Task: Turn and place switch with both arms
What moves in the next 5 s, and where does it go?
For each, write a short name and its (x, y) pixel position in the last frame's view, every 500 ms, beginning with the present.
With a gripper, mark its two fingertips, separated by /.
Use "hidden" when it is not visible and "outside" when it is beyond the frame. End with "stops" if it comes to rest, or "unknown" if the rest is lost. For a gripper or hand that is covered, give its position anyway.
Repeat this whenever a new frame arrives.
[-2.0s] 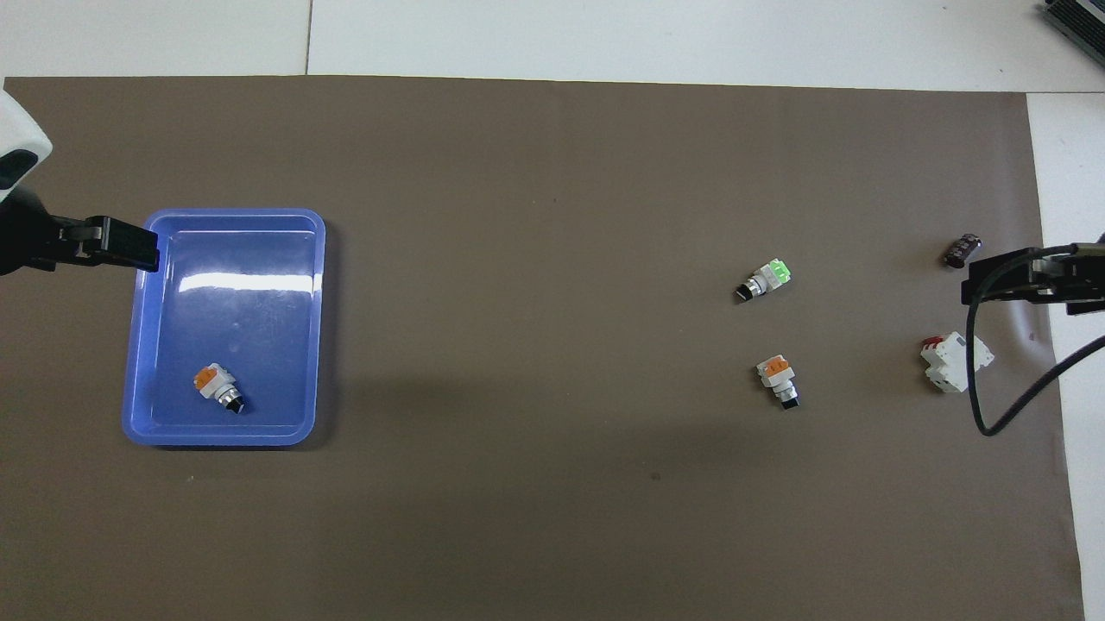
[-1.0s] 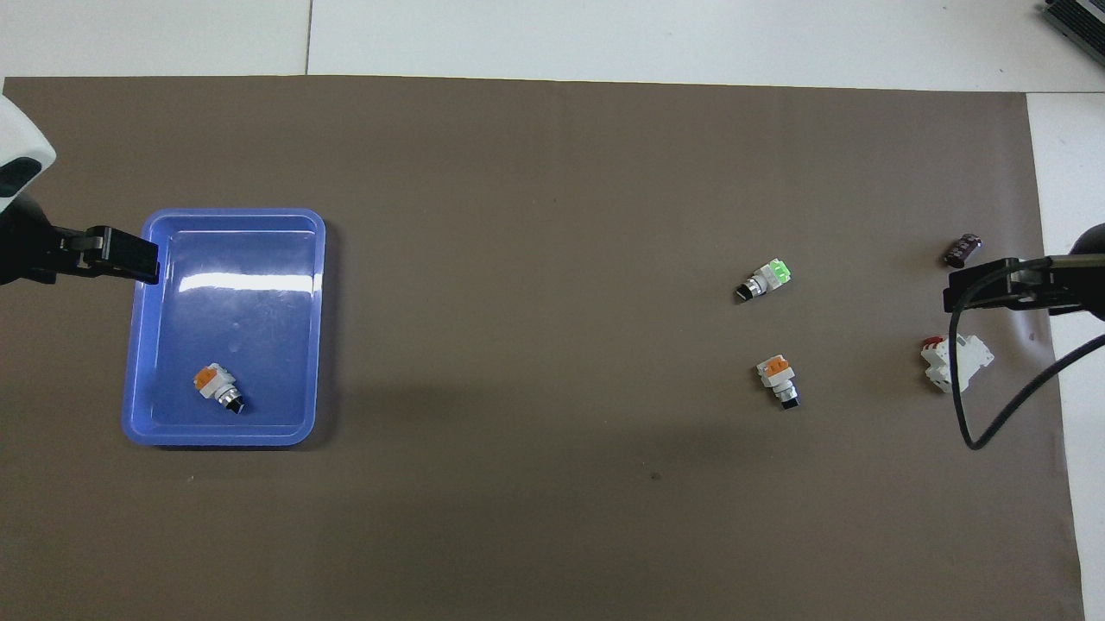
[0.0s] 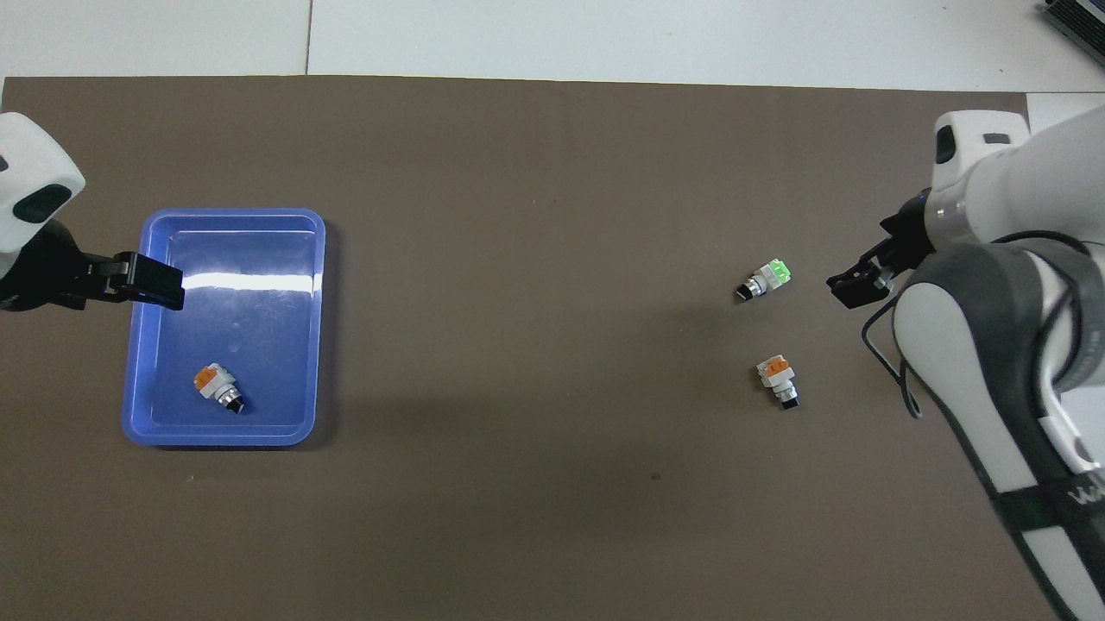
green and white rotary switch: (763, 279) (763, 279) (763, 279) (763, 279) (763, 284) (740, 279) (641, 285) (497, 302) (453, 308) (429, 307) (423, 307)
robot's left gripper: (173, 300)/(80, 299) (169, 301)/(76, 300) (167, 301)/(74, 300) (167, 301)/(73, 300) (167, 301)/(73, 300) (167, 301)/(73, 300) (167, 301)/(73, 300) (167, 301)/(73, 300) (172, 307)/(78, 305) (259, 321)/(187, 327) (306, 295)/(262, 332)
robot's right gripper: (886, 231)/(836, 283) (806, 243)/(803, 308) (783, 246)/(798, 305) (767, 255)/(787, 309) (766, 264)/(779, 297) (756, 263)/(766, 288) (643, 259)/(649, 289) (521, 269)/(522, 305) (466, 290)/(466, 329) (447, 287)/(445, 327) (443, 283)/(441, 324)

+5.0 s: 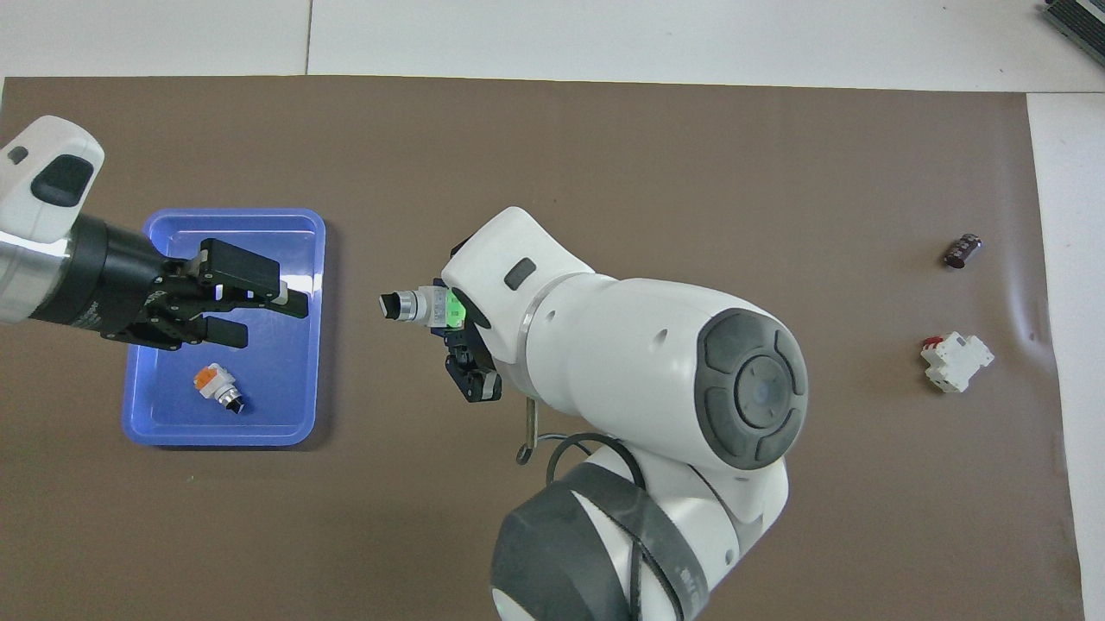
robot's left gripper: (306, 296)/(260, 332) (327, 292)/(305, 325) (368, 295)/(354, 322) (388, 296)/(374, 322) (394, 297)/(382, 319) (399, 293)/(390, 312) (398, 296)/(393, 305) stops

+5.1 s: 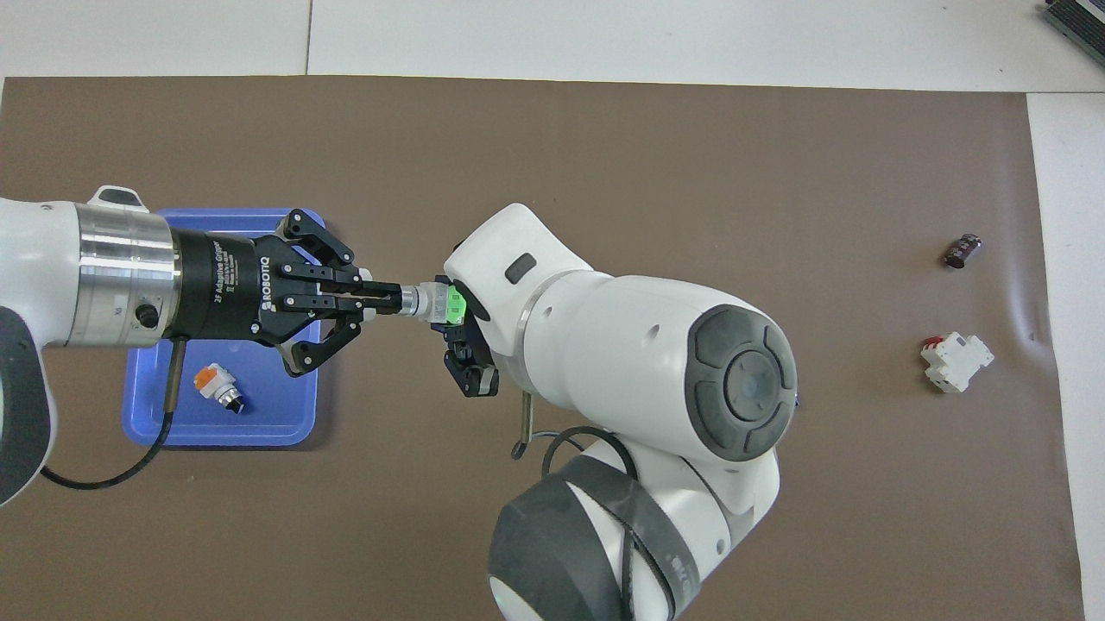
green and white rotary switch: (425, 302) (422, 304) (418, 307) (408, 306) (388, 306) (353, 312) (301, 323) (284, 342) (267, 373) (266, 393) (271, 398)
robot's left gripper: (392, 293)/(393, 303) (386, 298)/(389, 307) (386, 298)/(388, 307) (374, 296)/(377, 305) (356, 298)/(358, 307) (312, 300)/(312, 310) (266, 324)/(260, 331) (250, 361)/(242, 364) (237, 377)/(230, 377) (254, 382)/(239, 381) (238, 334)/(195, 328)
robot's right gripper: (445, 280)/(441, 320) (439, 284)/(436, 324) (439, 285)/(435, 325) (439, 275)/(433, 334) (454, 254)/(443, 346) (598, 178)/(571, 263) (739, 143)/(690, 211) (852, 187)/(774, 215) (1029, 262)/(931, 260) (1099, 298)/(999, 290) (1085, 304)/(985, 299)

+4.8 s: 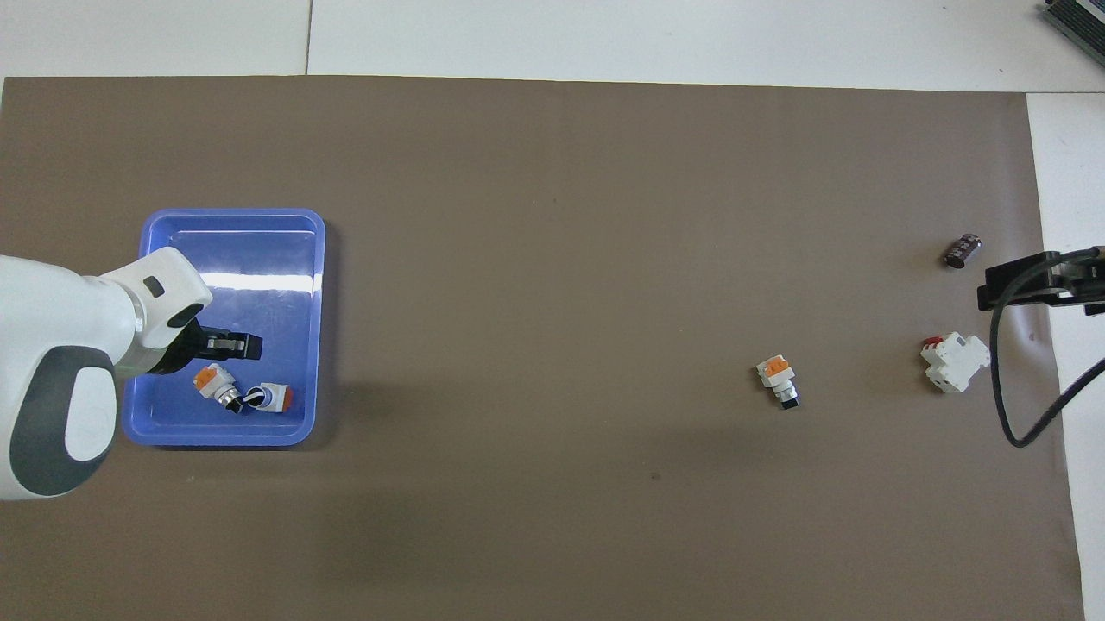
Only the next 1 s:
robot's left gripper: (256, 350)/(216, 347) (180, 337)/(130, 329) (141, 325)/(43, 309)

